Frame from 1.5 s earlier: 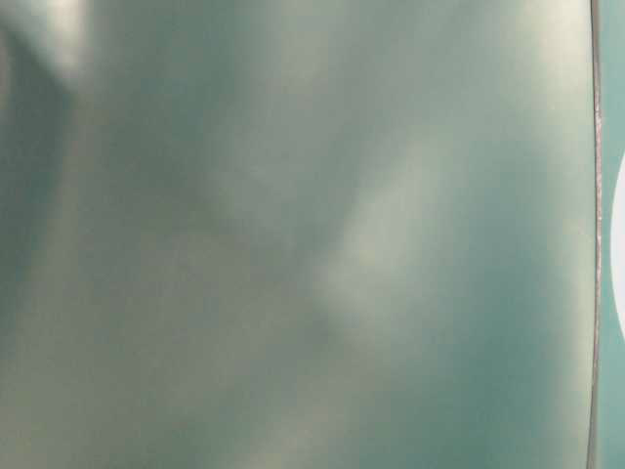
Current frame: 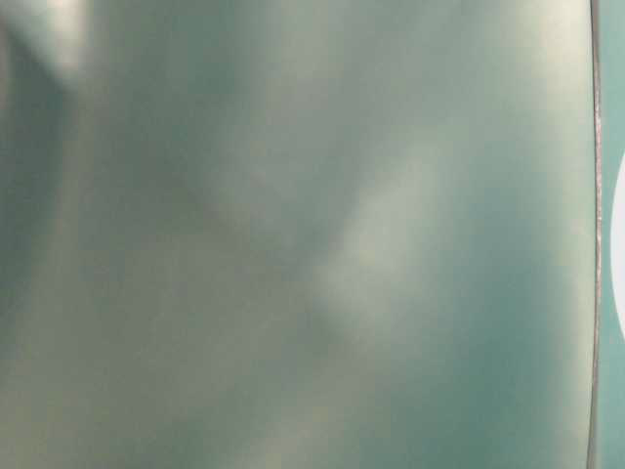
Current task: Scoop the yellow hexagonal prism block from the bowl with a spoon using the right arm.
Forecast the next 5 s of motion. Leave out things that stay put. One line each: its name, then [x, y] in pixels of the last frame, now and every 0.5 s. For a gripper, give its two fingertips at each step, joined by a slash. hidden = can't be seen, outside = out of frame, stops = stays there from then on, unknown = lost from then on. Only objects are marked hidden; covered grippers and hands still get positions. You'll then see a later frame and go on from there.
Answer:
red plastic spoon: hidden hidden hidden hidden hidden hidden hidden [555, 78] [575, 114] [608, 125] [621, 119]
robot's right gripper: outside outside outside outside outside outside outside [495, 10]/[500, 29] [539, 99]/[539, 106] [598, 127]/[587, 128] outside

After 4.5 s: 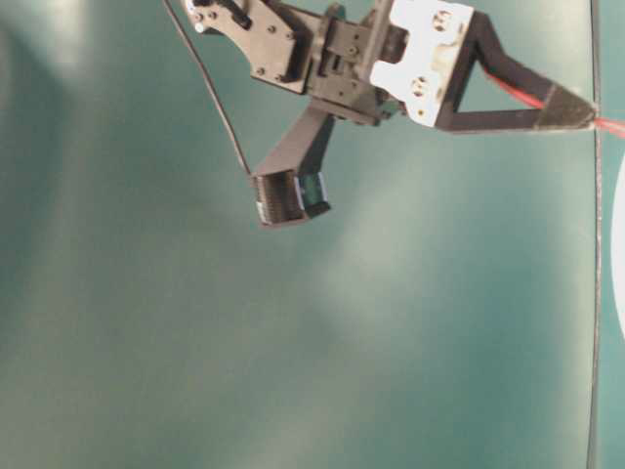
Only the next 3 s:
red plastic spoon: [607, 125] [621, 116] [621, 171] [613, 241] [487, 267] [402, 249] [329, 220]
yellow hexagonal prism block: hidden hidden hidden hidden [473, 346] [409, 310] [328, 263]
robot's right gripper: [597, 127]/[586, 128] outside outside [605, 254]/[591, 242] [469, 258]/[470, 246] [288, 174]/[306, 170] [275, 162]/[294, 160]

